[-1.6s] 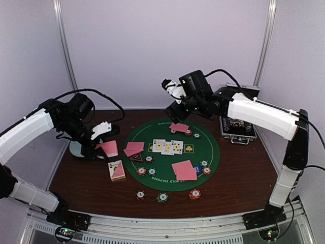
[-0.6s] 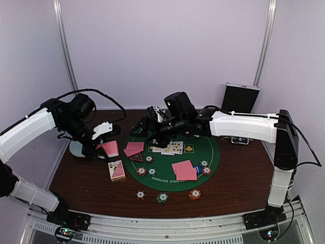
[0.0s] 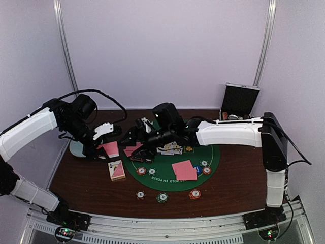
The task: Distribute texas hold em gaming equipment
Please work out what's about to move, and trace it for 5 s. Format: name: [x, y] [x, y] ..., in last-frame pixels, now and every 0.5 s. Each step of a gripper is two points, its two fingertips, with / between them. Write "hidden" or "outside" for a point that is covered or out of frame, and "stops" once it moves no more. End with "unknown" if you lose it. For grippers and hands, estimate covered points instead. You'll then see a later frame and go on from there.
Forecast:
red-backed playing card: [108, 148] [108, 148] [108, 148] [112, 148] [115, 147] [121, 144] [139, 142] [164, 142] [186, 141] [187, 145] [188, 148]
robot's right gripper: [118, 145]/[131, 156] [109, 146]/[120, 158] [108, 149]/[117, 159] [115, 147]/[122, 155] [120, 147]/[121, 149] [124, 146]/[124, 146] [149, 131]/[149, 131] [186, 134]/[186, 134] [189, 140]/[189, 140] [191, 145]/[191, 145] [192, 143]/[199, 147]

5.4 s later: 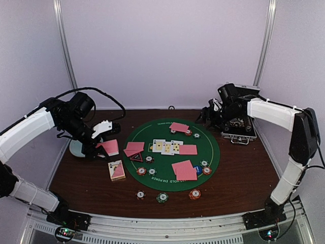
red-backed playing card: [107, 147] [108, 147] [108, 147] [108, 147] [109, 147] [112, 146] [112, 146] [112, 146] [114, 146] [118, 145] [121, 145]
robot's right gripper: [195, 123]/[205, 129] [142, 141]/[157, 148] [115, 148]/[129, 158] [107, 147]/[120, 157] [110, 148]/[119, 157] [117, 145]/[123, 153] [120, 144]/[127, 152] [113, 146]/[120, 155] [117, 146]/[121, 152] [124, 149]/[125, 151] [126, 142]/[127, 144]

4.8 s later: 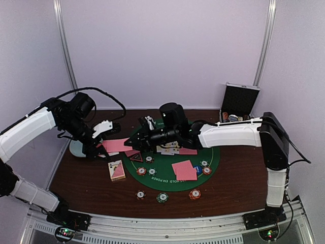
red-backed card deck: [108, 148] [108, 148] [108, 148] [109, 148] [110, 147] [110, 147] [109, 150] [102, 152] [92, 156] [90, 163] [90, 169]
red-backed playing card: [120, 145] [122, 144] [123, 144] [124, 145] [128, 142] [134, 136] [171, 140] [191, 148] [191, 149] [191, 144] [191, 146]
robot's left gripper: [108, 147]/[109, 159] [108, 147]/[110, 159] [108, 147]/[109, 159] [108, 147]/[109, 159] [108, 147]/[109, 159] [108, 147]/[109, 159] [107, 149]/[108, 161] [102, 151]/[103, 163] [89, 157]/[90, 168] [89, 163]/[90, 174] [89, 170]/[90, 180]
robot's right gripper: [125, 144]/[126, 146] [126, 142]/[128, 144] [128, 141]/[130, 144] [129, 144]/[130, 145] [131, 142]/[131, 142] [137, 136]/[137, 136] [184, 131]/[184, 131] [197, 150]/[197, 151] [198, 151]/[198, 151] [194, 140]/[194, 140] [197, 146]/[202, 149]

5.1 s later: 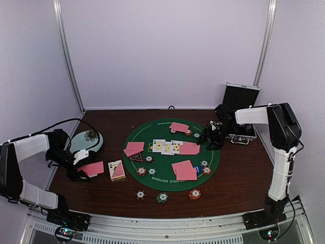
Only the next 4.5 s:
red-backed card deck: [90, 170] [90, 174] [94, 175] [99, 173] [100, 176] stops
robot's left gripper: [89, 169]/[90, 180] [89, 171]/[89, 183] [91, 172]/[92, 183] [96, 170]/[97, 183] [95, 170]/[95, 185] [92, 145]/[99, 157] [89, 141]/[102, 147] [87, 137]/[100, 142] [83, 142]/[98, 146] [82, 140]/[97, 144]
robot's right gripper: [198, 144]/[207, 149] [202, 130]/[217, 138] [200, 130]/[214, 139] [199, 128]/[213, 137] [200, 127]/[214, 137] [216, 126]/[233, 131] [247, 134]/[266, 136] [256, 135]/[273, 140] [245, 135]/[262, 136] [245, 132]/[262, 133]

